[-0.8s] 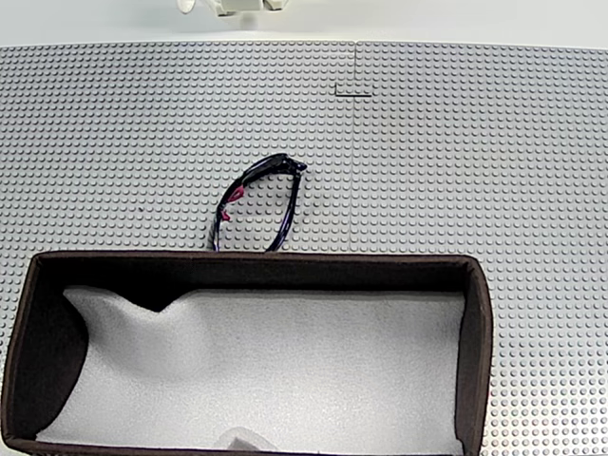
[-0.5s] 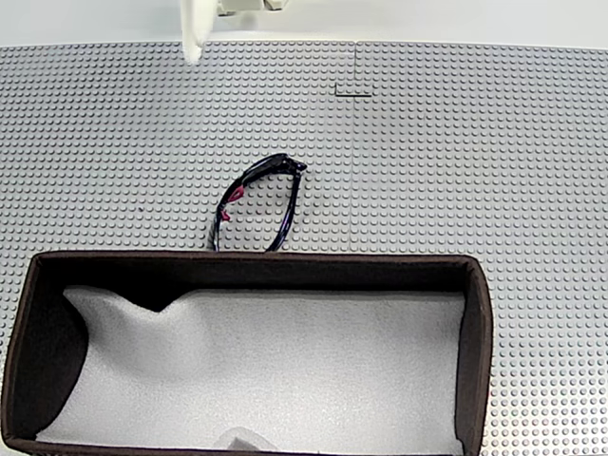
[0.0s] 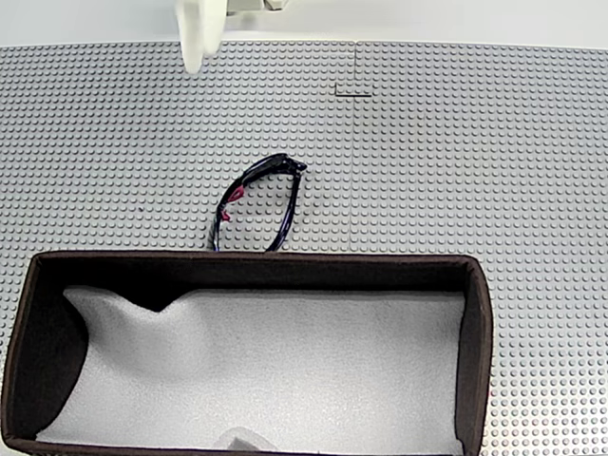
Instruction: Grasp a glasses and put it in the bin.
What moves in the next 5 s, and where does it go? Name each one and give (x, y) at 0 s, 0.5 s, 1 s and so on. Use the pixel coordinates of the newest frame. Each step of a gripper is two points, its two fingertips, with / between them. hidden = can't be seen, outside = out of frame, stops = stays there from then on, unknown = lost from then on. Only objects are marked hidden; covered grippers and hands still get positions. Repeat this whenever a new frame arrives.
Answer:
black and pink sunglasses: (253, 217) (253, 217) (253, 217) (253, 217) (254, 213) (268, 188) (251, 148) (198, 260) (195, 314) (192, 368) (192, 368)
white robot gripper: (192, 71)/(211, 54) (208, 124)/(248, 130) (213, 118)/(255, 127) (225, 148)/(266, 158) (231, 183)/(255, 188) (221, 154)/(234, 155) (181, 94)/(196, 94) (139, 209)/(152, 210) (139, 196)/(167, 184) (140, 182)/(181, 158) (170, 92)/(194, 76)

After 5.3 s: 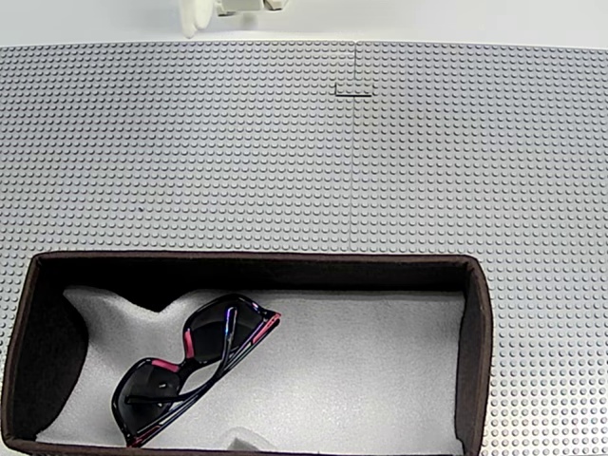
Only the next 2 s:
white robot gripper: (188, 37)/(201, 28) (202, 51)/(206, 48) (210, 49)/(208, 43) (214, 48)/(212, 43) (216, 48)/(215, 43)

